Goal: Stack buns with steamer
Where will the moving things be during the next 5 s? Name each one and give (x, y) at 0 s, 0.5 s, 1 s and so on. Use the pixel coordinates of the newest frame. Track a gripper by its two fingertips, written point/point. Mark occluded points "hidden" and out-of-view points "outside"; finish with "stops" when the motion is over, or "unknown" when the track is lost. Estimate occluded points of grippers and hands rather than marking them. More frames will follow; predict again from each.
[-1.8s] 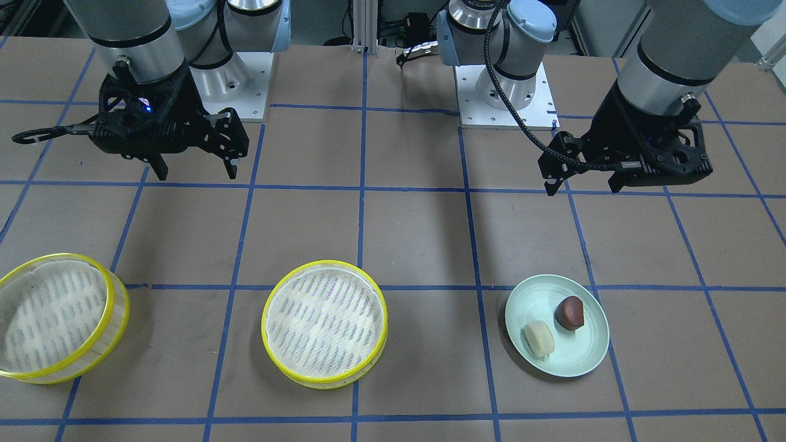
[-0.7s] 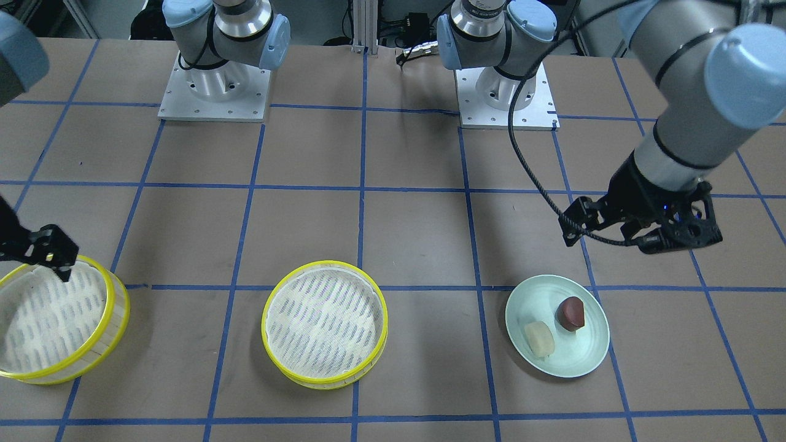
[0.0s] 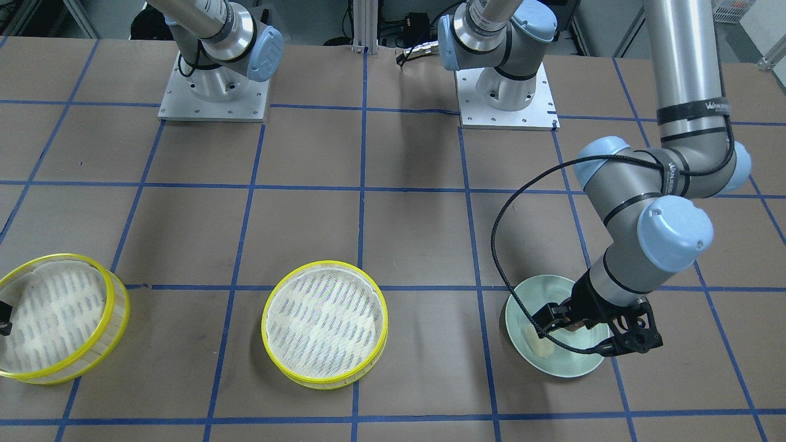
yellow-rimmed steamer tray: (57, 318) (57, 318) (57, 315) (57, 307) (57, 299) (60, 288) (72, 273) (102, 265) (146, 262) (242, 277) (323, 292)
white bun: (539, 339) (544, 340) (547, 341) hidden hidden hidden hidden hidden (300, 306) hidden hidden
robot's left gripper: (585, 323)/(541, 332) (568, 334)/(529, 343) (555, 342)/(539, 346) (545, 353)/(539, 355) (431, 340)/(427, 342) (360, 315)/(356, 317) (367, 302)/(333, 317) (369, 297)/(329, 315) (444, 307)/(399, 320) (567, 303)/(520, 312) (594, 284)/(550, 289)
robot's right gripper: (7, 329)/outside (10, 322)/outside outside outside outside outside outside (21, 261)/(16, 261) (71, 254)/(66, 254) (184, 254)/(179, 253) (264, 275)/(259, 274)

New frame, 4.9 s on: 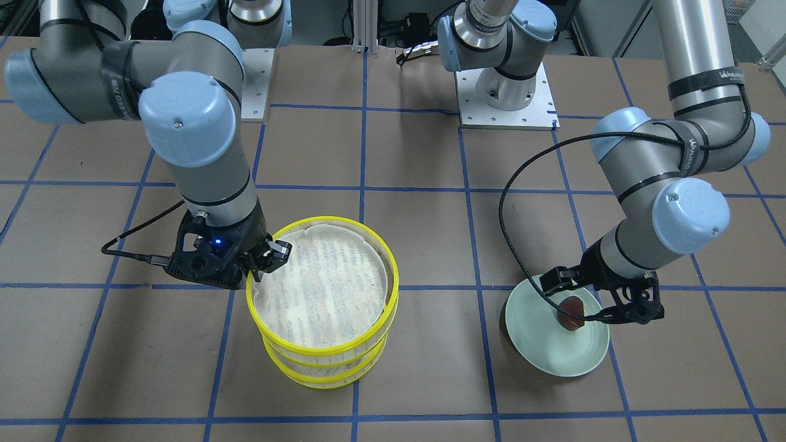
yellow-rimmed steamer tray: (323, 291) (322, 298) (320, 304) (319, 310) stops
brown bun: (570, 313) (570, 313) (570, 313) (571, 315) (579, 326) (565, 333) (484, 331) (395, 318) (359, 316) (343, 319) (332, 322)
robot's left gripper: (591, 287)/(546, 293) (592, 283)/(549, 287) (587, 289)/(545, 291) (585, 302)/(543, 303) (574, 317)/(558, 318) (573, 331)/(564, 332) (485, 326)/(480, 328) (379, 312)/(373, 315) (353, 302)/(338, 309) (363, 289)/(319, 305) (419, 288)/(370, 296)
robot's right gripper: (256, 271)/(251, 270) (273, 281)/(269, 280) (263, 287)/(259, 286) (262, 296)/(258, 296) (262, 299)/(257, 298) (272, 306)/(240, 299) (254, 252)/(195, 247) (245, 137)/(177, 142) (232, 131)/(162, 135) stops

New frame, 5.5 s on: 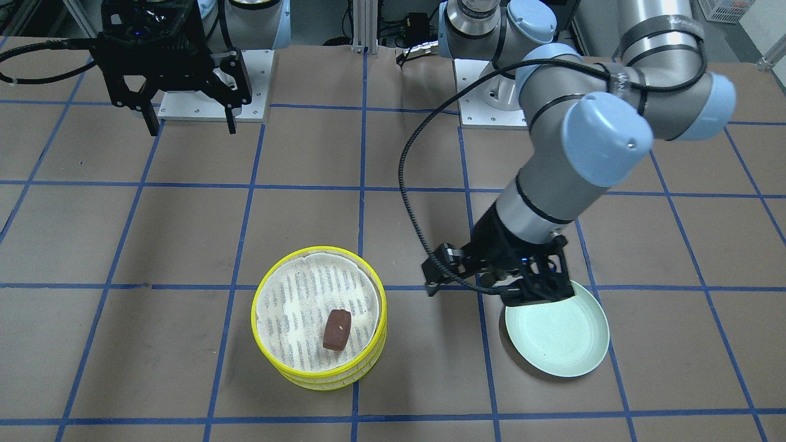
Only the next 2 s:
robot's left gripper: (550, 265)/(497, 268) (600, 206)/(541, 207) (596, 184)/(536, 184) stops
robot's right gripper: (230, 132)/(160, 135) (232, 135)/(162, 137) (232, 136)/(162, 139) (200, 147)/(131, 146) (199, 151)/(130, 150)

